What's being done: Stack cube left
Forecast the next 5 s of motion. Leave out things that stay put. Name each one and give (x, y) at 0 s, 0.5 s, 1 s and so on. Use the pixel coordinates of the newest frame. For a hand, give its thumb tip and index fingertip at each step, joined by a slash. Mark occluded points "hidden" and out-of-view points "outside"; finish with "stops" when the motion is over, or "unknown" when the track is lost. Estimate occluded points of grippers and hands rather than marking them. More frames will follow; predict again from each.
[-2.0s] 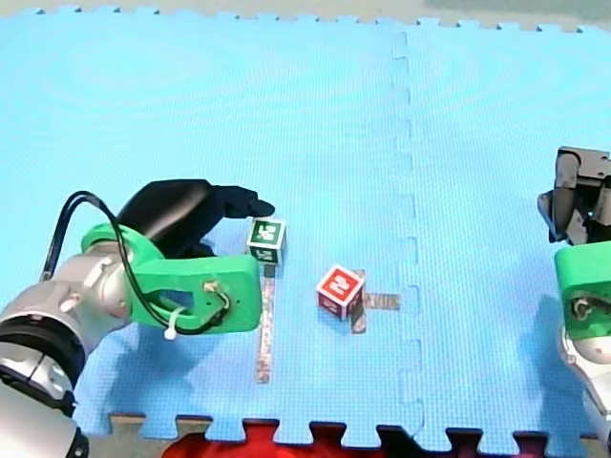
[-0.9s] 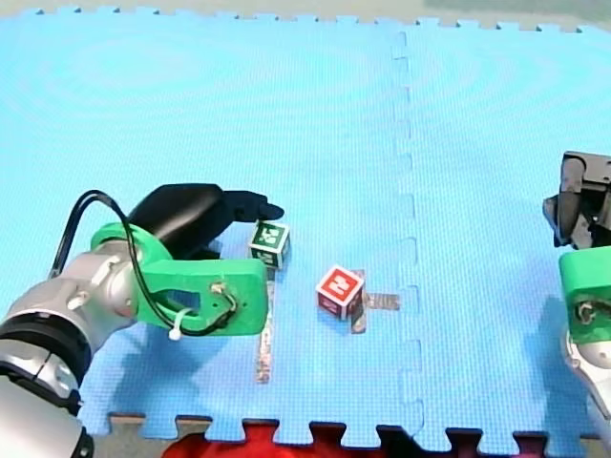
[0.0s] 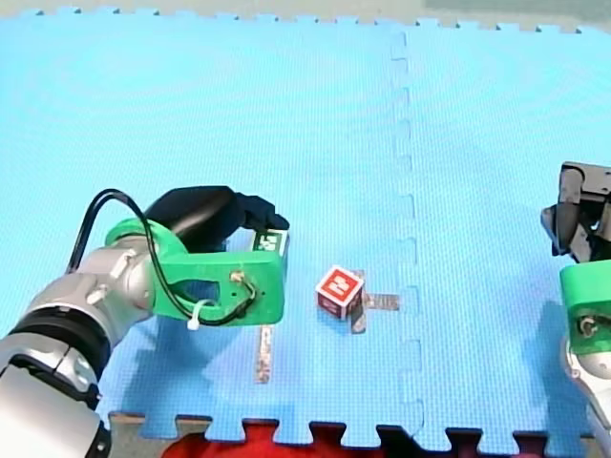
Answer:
green cube: (269, 252) (265, 259) (264, 259) (275, 210) (278, 196) (301, 210) (330, 242) (337, 264) (334, 274) stops
left robot hand: (258, 278)/(287, 226) (257, 281)/(284, 236) (255, 281)/(284, 236) (272, 239)/(301, 186) (274, 225)/(304, 171) (295, 239)/(330, 188) (322, 269)/(362, 222) (329, 287)/(370, 243) (324, 298)/(365, 257) (320, 301)/(359, 260) (322, 299)/(357, 258)

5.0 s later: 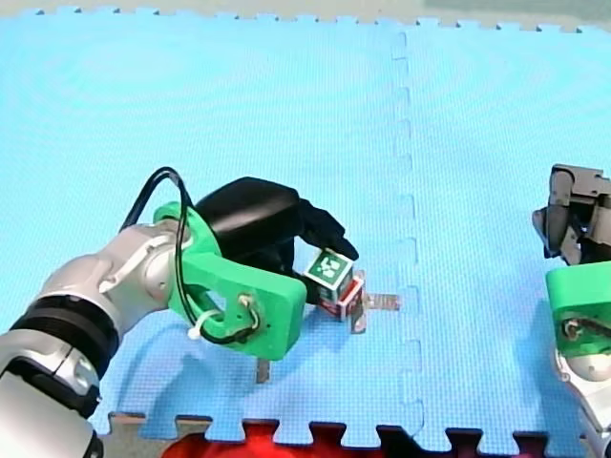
green cube: (330, 275) (337, 268) (340, 263) (337, 268) stops
left robot hand: (322, 299)/(357, 258) (327, 291)/(365, 250) (330, 285)/(368, 244) (330, 292)/(367, 252) (334, 290)/(371, 249) (335, 290)/(376, 242) (337, 288)/(380, 200) (318, 281)/(364, 186) (236, 254)/(259, 162) (239, 234)/(246, 138) (258, 232)/(256, 134)
right robot hand: (547, 256)/(572, 263) (546, 259)/(570, 265) (545, 259)/(569, 264) (546, 258)/(570, 264) (548, 258)/(573, 264) (549, 260)/(573, 265) (552, 260)/(575, 264) (554, 265)/(577, 267) (560, 267)/(583, 266) (570, 266)/(594, 266) (573, 267)/(597, 270)

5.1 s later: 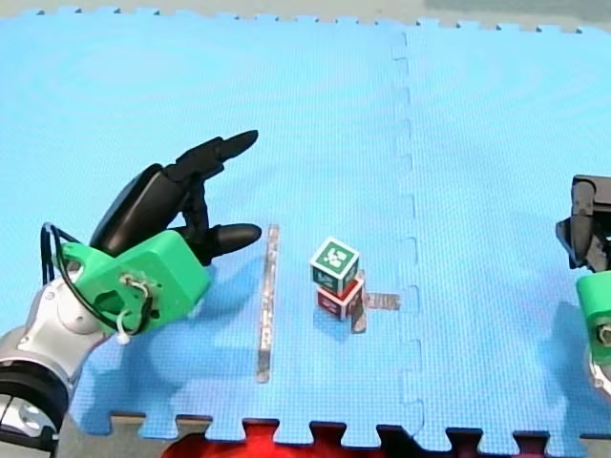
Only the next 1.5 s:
left robot hand: (261, 232)/(258, 134) (269, 238)/(268, 142) (278, 243)/(279, 150) (280, 242)/(285, 156)
right robot hand: (573, 267)/(598, 270) (582, 272)/(603, 273) (591, 277)/(608, 276) (600, 281)/(609, 280)

